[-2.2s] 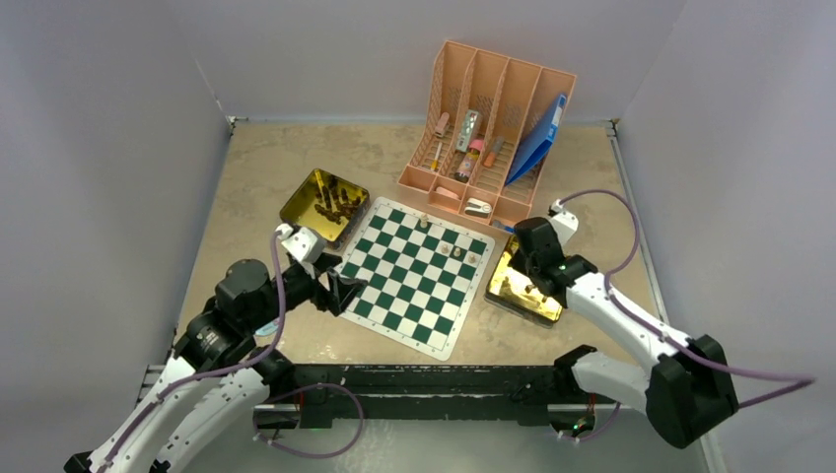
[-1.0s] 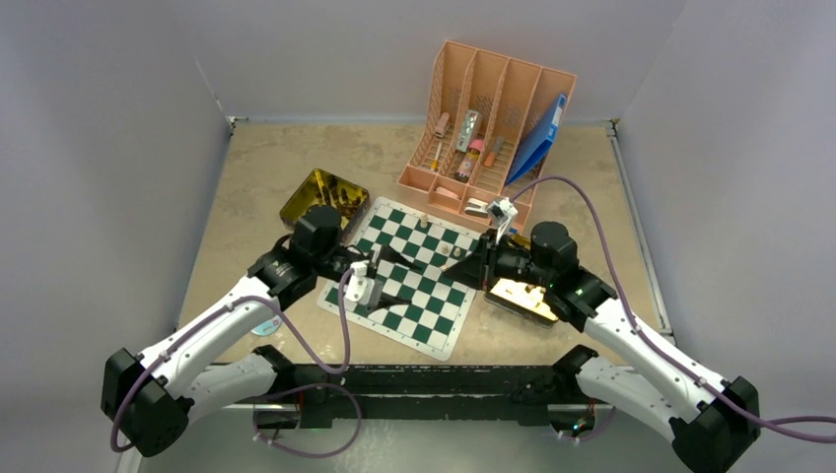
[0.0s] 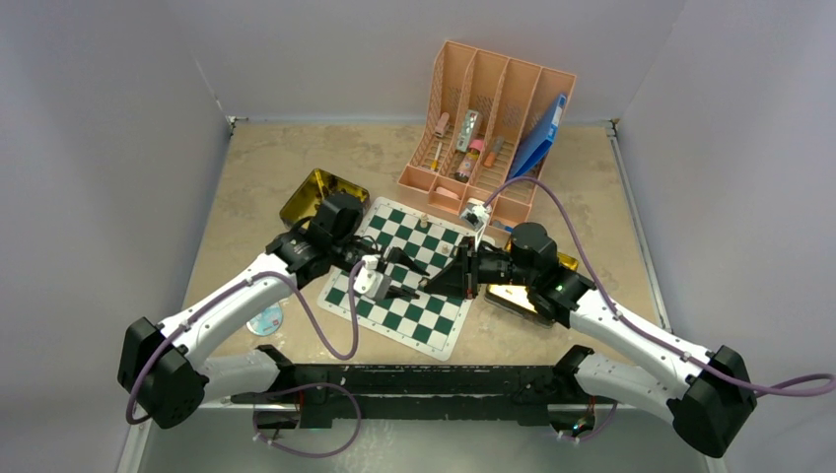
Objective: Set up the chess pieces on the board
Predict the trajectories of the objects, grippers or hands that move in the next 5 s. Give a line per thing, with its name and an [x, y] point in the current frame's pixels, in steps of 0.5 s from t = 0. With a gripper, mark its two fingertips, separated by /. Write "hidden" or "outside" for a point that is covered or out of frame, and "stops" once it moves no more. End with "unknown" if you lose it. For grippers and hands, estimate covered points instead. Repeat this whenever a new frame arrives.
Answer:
light wooden pawn: [422, 285] [422, 284] [421, 271] [419, 258] [419, 248] [424, 255] [426, 256] [426, 257] [426, 259] [426, 257] [436, 223]
robot's left gripper: [429, 277]/[420, 296] [427, 284]/[423, 293] [427, 277]/[425, 284] [417, 252]/[419, 257] [414, 244]/[416, 248] [416, 249]/[418, 253] [421, 253]/[422, 256] [420, 253]/[421, 256] [421, 256]/[422, 259] [407, 247]/[418, 257] [355, 229]/[385, 250]
robot's right gripper: [424, 287]/[426, 285] [424, 290]/[425, 289] [426, 287]/[429, 283] [447, 250]/[453, 238] [439, 263]/[443, 243] [429, 261]/[431, 246] [426, 260]/[427, 251] [426, 259]/[427, 253] [427, 262]/[428, 259] [432, 257]/[432, 255] [443, 220]/[445, 219]

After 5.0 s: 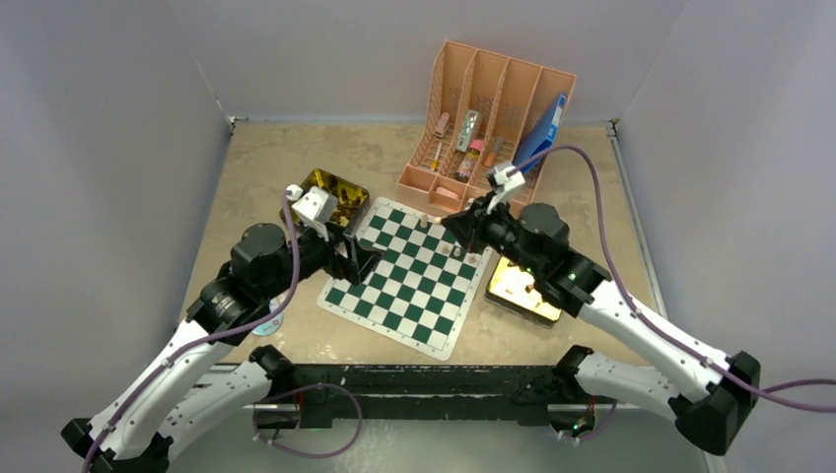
light wooden pawn: [436, 221] hidden hidden hidden hidden hidden hidden [430, 242] stops
robot's left gripper: [353, 230]/[384, 250] [320, 241]/[357, 259] stops
robot's right gripper: [443, 219]/[445, 218] [432, 226]/[434, 225] [429, 240]/[431, 239] [429, 242]/[432, 242] [431, 237]/[433, 236] [431, 238]/[432, 238] [426, 240]/[436, 237] [423, 231]/[435, 227] [448, 226]/[461, 226] [507, 221]/[517, 226] [535, 249]/[543, 256]

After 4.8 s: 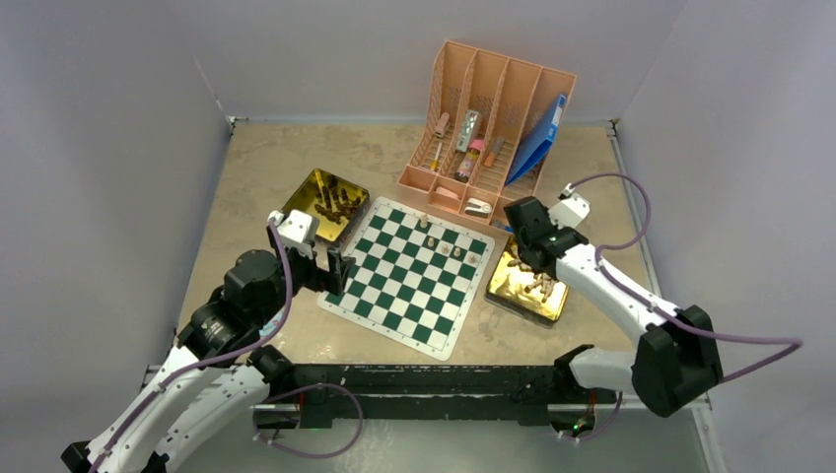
robot's left gripper: [316, 241]/[354, 258] [317, 242]/[354, 259] [318, 242]/[355, 260] [318, 242]/[355, 260] [320, 242]/[357, 261] [324, 244]/[358, 263] [346, 248]/[372, 267] [325, 250]/[358, 269] [303, 246]/[340, 265] stops
robot's right gripper: [532, 237]/[541, 244] [535, 245]/[543, 253] [535, 248]/[541, 254] [536, 249]/[539, 252] [536, 244]/[537, 245] [532, 236]/[533, 237] [504, 220]/[506, 221] [441, 230]/[443, 230] [410, 231]/[412, 231] [412, 237]/[414, 237] [417, 234]/[419, 233]

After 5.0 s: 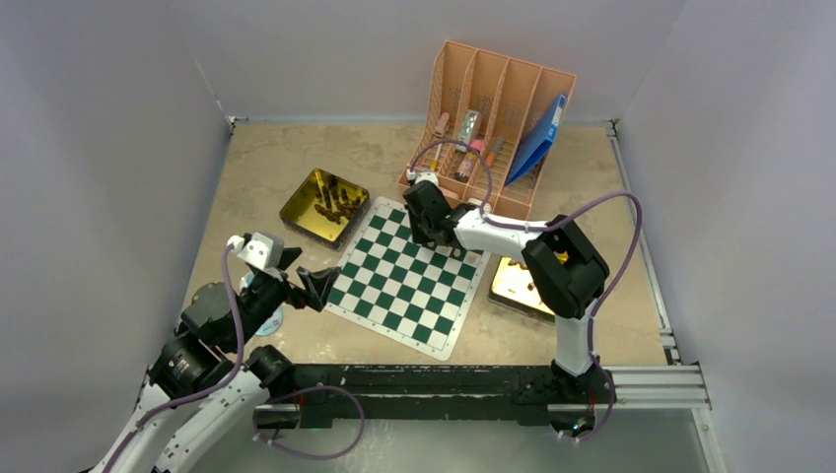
robot's left gripper: [302, 247]/[339, 266] [302, 248]/[339, 266] [302, 248]/[339, 266] [305, 247]/[342, 266] [310, 249]/[345, 268] [323, 253]/[357, 272] stops
robot's right gripper: [417, 233]/[419, 233] [415, 234]/[418, 233] [415, 234]/[419, 233] [413, 235]/[422, 234] [416, 209]/[426, 208] [477, 217]/[486, 218] [515, 230]/[524, 237] [532, 244]/[538, 251] [518, 253]/[523, 260] [517, 254]/[521, 262] [516, 260]/[520, 268]

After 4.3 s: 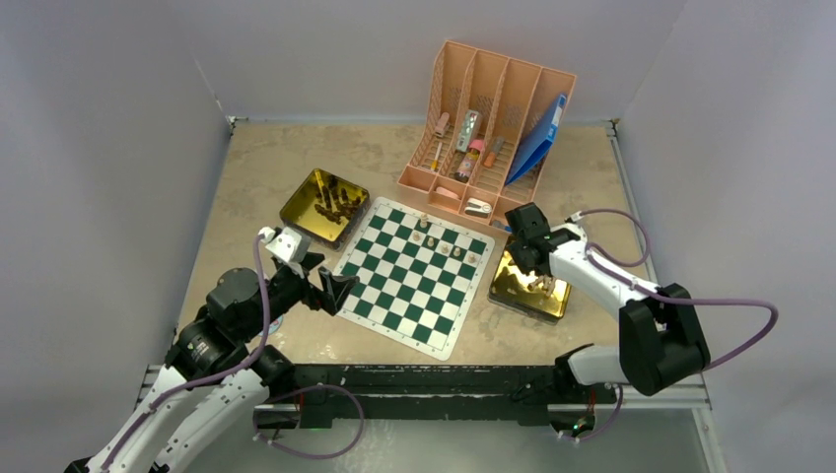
tall light wooden chess piece: hidden hidden hidden hidden hidden hidden [506, 233] [481, 223] [447, 241] [429, 257] [429, 250]
robot's left gripper: [326, 255]/[358, 276] [326, 255]/[358, 276] [325, 255]/[357, 276] [327, 255]/[358, 277] [371, 276]/[382, 317] [386, 277]/[391, 318] [385, 267]/[393, 306] [393, 254]/[400, 292] [406, 239]/[411, 280] [402, 247]/[412, 281] [409, 247]/[413, 247]
robot's right gripper: [517, 252]/[522, 260] [516, 258]/[521, 266] [516, 260]/[519, 264] [521, 258]/[522, 260] [523, 245]/[525, 247] [520, 243]/[522, 244] [514, 230]/[516, 232] [477, 229]/[479, 229] [447, 249]/[448, 248] [433, 258]/[434, 257] [433, 255]/[433, 254]

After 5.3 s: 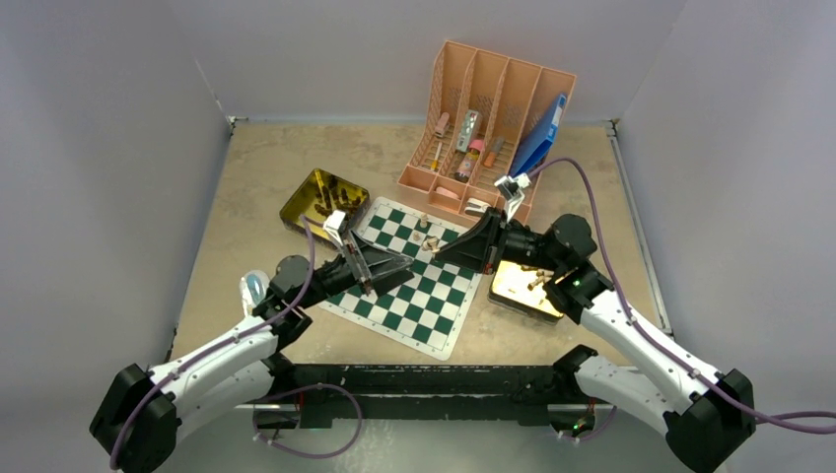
tall light wooden chess piece: [430, 246] [428, 246] [427, 249] [428, 257] [425, 259] [422, 261] [419, 263] [413, 266] stops
robot's left gripper: [412, 271]/[411, 259] [427, 256]/[419, 243] [426, 252]/[416, 241] [418, 255]/[407, 244] [418, 264]/[407, 247] [424, 258]/[414, 239] [423, 259]/[415, 241] [424, 261]/[414, 239] [422, 261]/[414, 241] [419, 263]/[415, 246] [416, 263]/[413, 247]
robot's right gripper: [436, 253]/[436, 252] [435, 253]/[435, 252] [430, 257]/[430, 256] [431, 265]/[431, 264] [430, 260]/[430, 259] [426, 266]/[426, 265] [422, 269]/[422, 268] [415, 273]/[415, 272] [411, 278]/[411, 277] [413, 277]/[414, 276] [416, 272]/[417, 271]

